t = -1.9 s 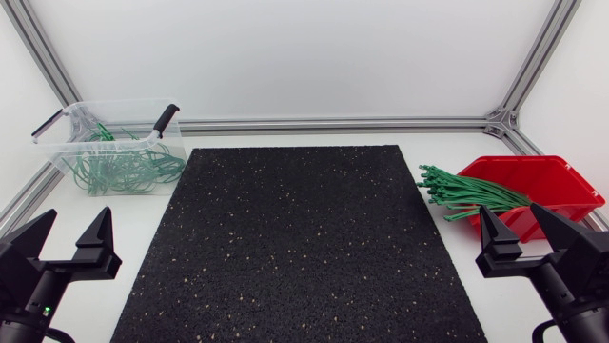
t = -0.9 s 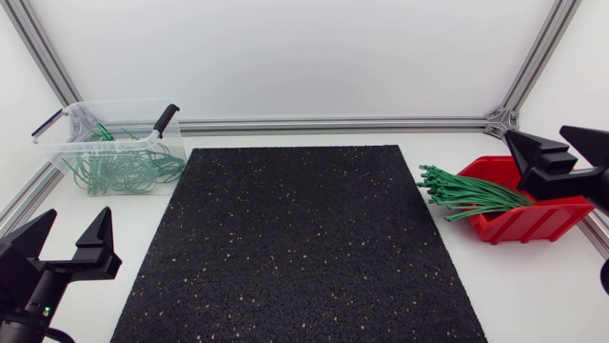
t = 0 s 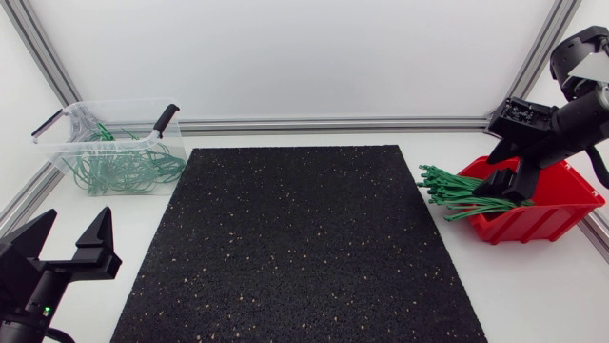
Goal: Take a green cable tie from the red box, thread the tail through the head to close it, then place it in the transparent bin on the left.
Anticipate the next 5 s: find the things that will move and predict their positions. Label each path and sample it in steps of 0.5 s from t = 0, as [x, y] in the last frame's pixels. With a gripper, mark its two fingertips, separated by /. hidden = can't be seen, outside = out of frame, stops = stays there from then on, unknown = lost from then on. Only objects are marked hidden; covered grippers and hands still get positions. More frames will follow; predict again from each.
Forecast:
green cable tie: [494, 208] [494, 208] [494, 208] [494, 208] [494, 209] [489, 209] [481, 208] [482, 204] [477, 213] [474, 218] [501, 205]
right gripper: [473, 193]/[487, 162] [469, 208]/[479, 175] [466, 223]/[471, 188] [465, 224]/[467, 201] [466, 218]/[466, 212] [466, 223]/[465, 219] [467, 230]/[466, 225] [470, 228]/[470, 223] [463, 241]/[462, 237] [461, 246]/[459, 242] [469, 218]/[468, 213]

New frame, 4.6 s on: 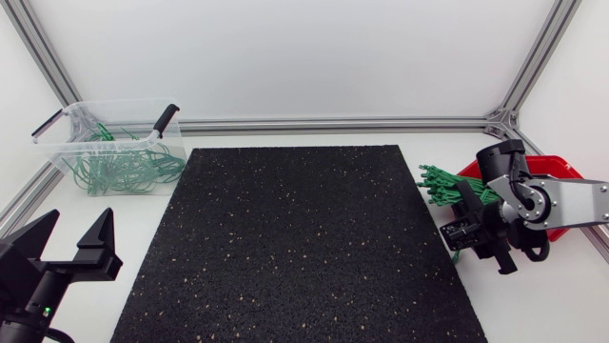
green cable tie: [474, 218] [508, 201] [535, 199] [533, 203] [528, 166] [527, 171] [524, 178] [513, 194] [499, 204] stops
right gripper: [461, 247]/[459, 242] [471, 210]/[470, 206] [478, 189]/[478, 185] [473, 192]/[473, 189] [477, 163]/[477, 159] [476, 172]/[476, 168] [474, 183]/[474, 179] [468, 201]/[466, 192] [477, 221]/[465, 188] [461, 236]/[452, 202] [457, 236]/[448, 206]

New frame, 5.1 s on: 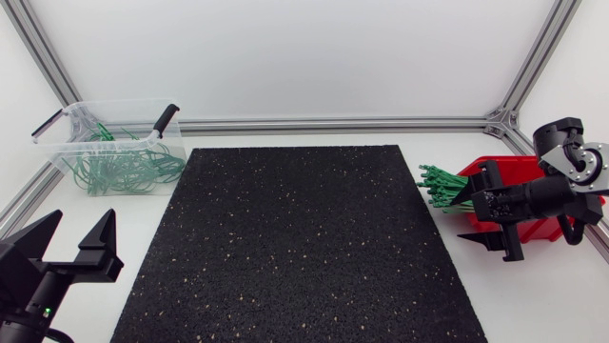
green cable tie: [497, 206] [497, 206] [498, 208] [509, 206] [549, 179] [538, 190] [527, 201] [517, 211] [509, 217] [511, 218] [517, 216]
right gripper: [457, 235]/[448, 206] [457, 238]/[451, 209] [457, 226]/[456, 212] [469, 211]/[469, 207] [481, 171]/[481, 168] [473, 189]/[473, 185] [464, 206]/[464, 202] [458, 223]/[458, 214] [464, 237]/[461, 211] [461, 229]/[460, 213] [462, 219]/[462, 215]

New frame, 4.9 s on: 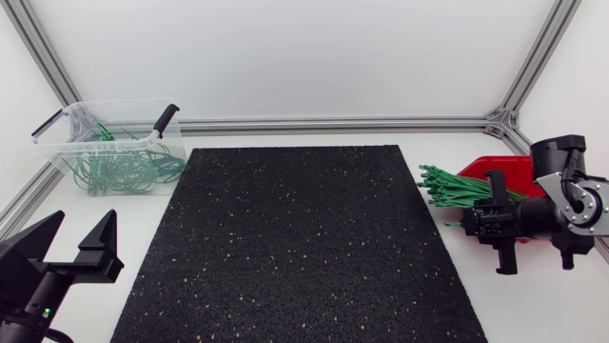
green cable tie: [513, 220] [536, 199] [528, 209] [415, 255] [358, 272] [339, 274] [335, 258] [336, 252] [336, 250] stops
left gripper: [63, 211]/[115, 210] [64, 211]/[116, 210] [64, 211]/[116, 210] [69, 212]/[119, 212] [102, 220]/[146, 223] [147, 203]/[178, 210] [222, 179]/[234, 184] [281, 170]/[288, 175] [312, 166]/[318, 170] [324, 163]/[330, 168] [326, 167]/[332, 171]
right gripper: [460, 225]/[460, 221] [471, 193]/[471, 189] [455, 189]/[455, 185] [357, 224]/[359, 219] [319, 237]/[320, 233] [310, 235]/[311, 232] [311, 208]/[311, 204] [312, 197]/[312, 193] [313, 192]/[313, 188] stops

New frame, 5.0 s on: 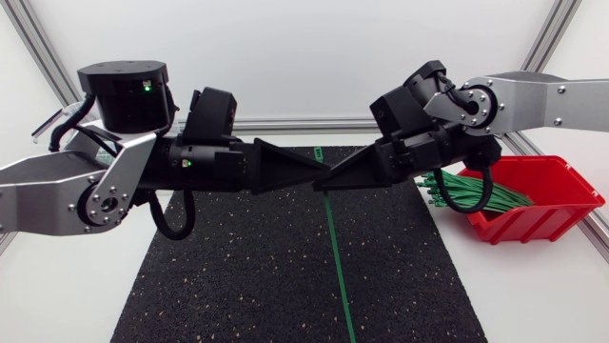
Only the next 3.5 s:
green cable tie: [335, 247] [334, 247] [336, 244] [337, 243] [331, 244] [318, 243] [304, 240] [285, 237]
left gripper: [326, 167]/[332, 171] [325, 163]/[329, 166] [325, 162]/[328, 164] [324, 161]/[327, 163] [323, 161]/[324, 163] [317, 159]/[318, 161] [306, 151]/[308, 153] [285, 147]/[286, 149]
right gripper: [313, 187]/[313, 183] [311, 187]/[311, 183] [314, 183]/[314, 179] [315, 181]/[315, 178] [312, 183]/[312, 179] [306, 187]/[306, 182] [310, 194]/[309, 186] [347, 199]/[346, 189]

